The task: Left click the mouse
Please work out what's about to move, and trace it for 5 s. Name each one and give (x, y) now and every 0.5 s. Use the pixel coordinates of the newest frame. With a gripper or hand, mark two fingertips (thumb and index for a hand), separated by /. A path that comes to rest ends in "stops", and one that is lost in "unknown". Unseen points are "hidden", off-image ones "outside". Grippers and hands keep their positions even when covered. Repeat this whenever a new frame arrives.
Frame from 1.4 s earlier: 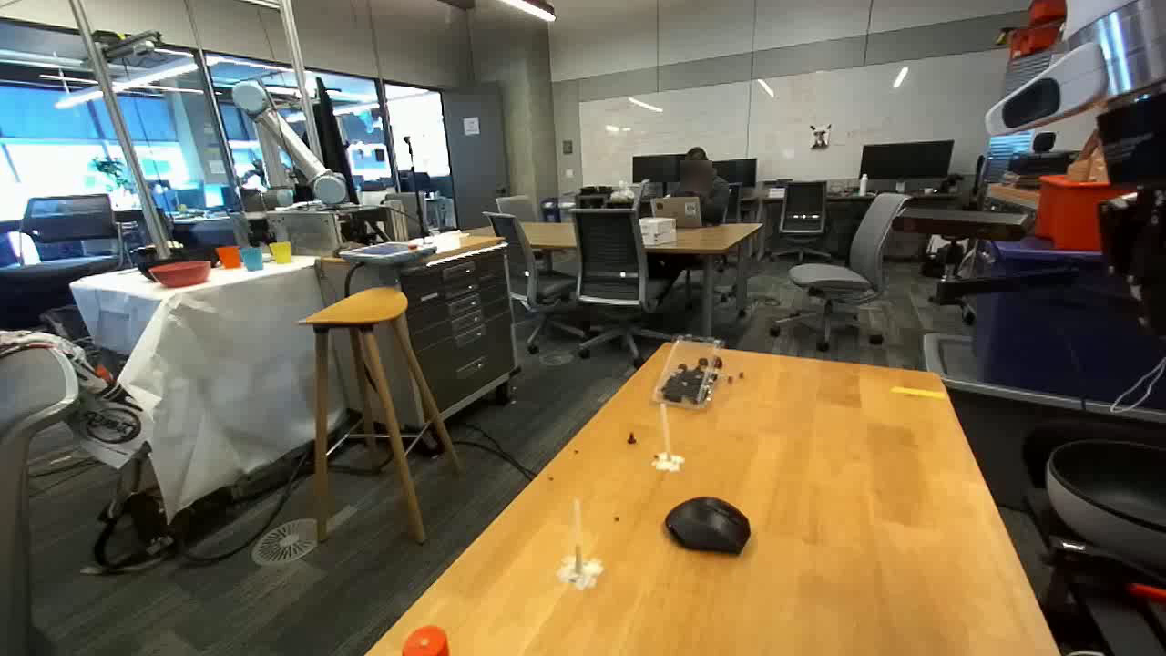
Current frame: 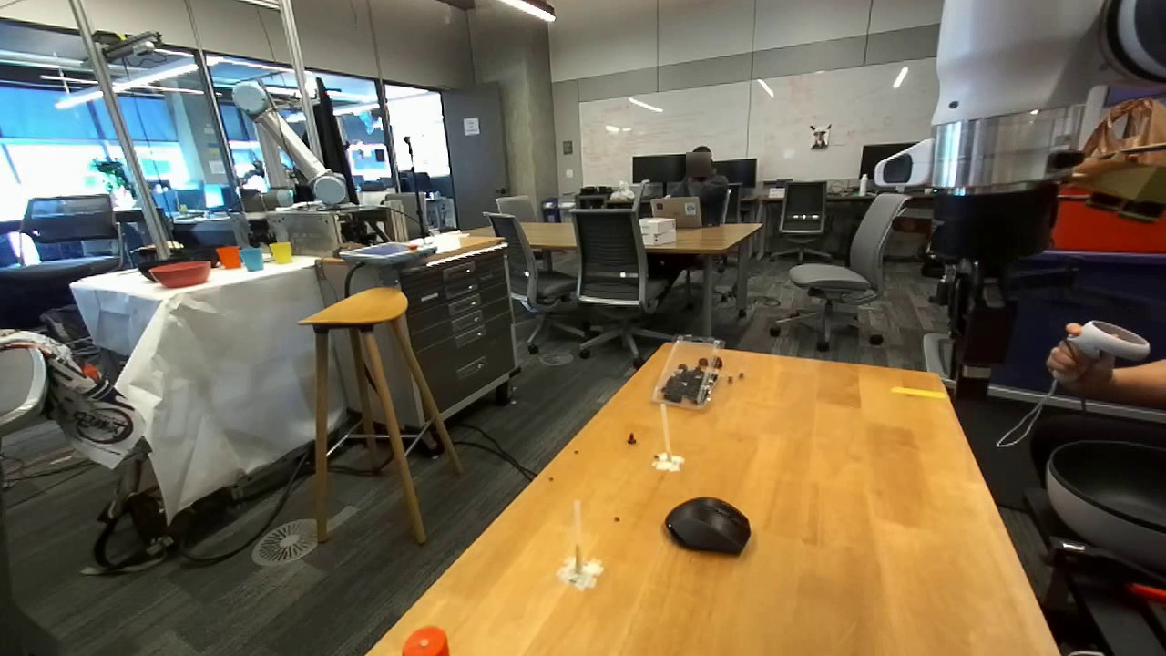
human hand: (1073, 328)/(1075, 355) (1039, 354)/(1040, 382) (1005, 379)/(1005, 408) (983, 406)/(985, 432) (979, 421)/(985, 448) (989, 421)/(992, 449) (1014, 387)/(1017, 413) (1041, 333)/(1039, 359) (1049, 302)/(1050, 330) (1048, 293)/(1044, 323) (1057, 301)/(1051, 323)
gripper: (964, 377)/(971, 398) (892, 425)/(892, 426) (829, 446)/(829, 446) (793, 471)/(793, 471) (764, 498)/(763, 499) (736, 513)/(736, 514) (738, 516)/(738, 517) (742, 490)/(742, 491) (743, 429)/(743, 430) (763, 385)/(763, 386) (790, 368)/(789, 372)

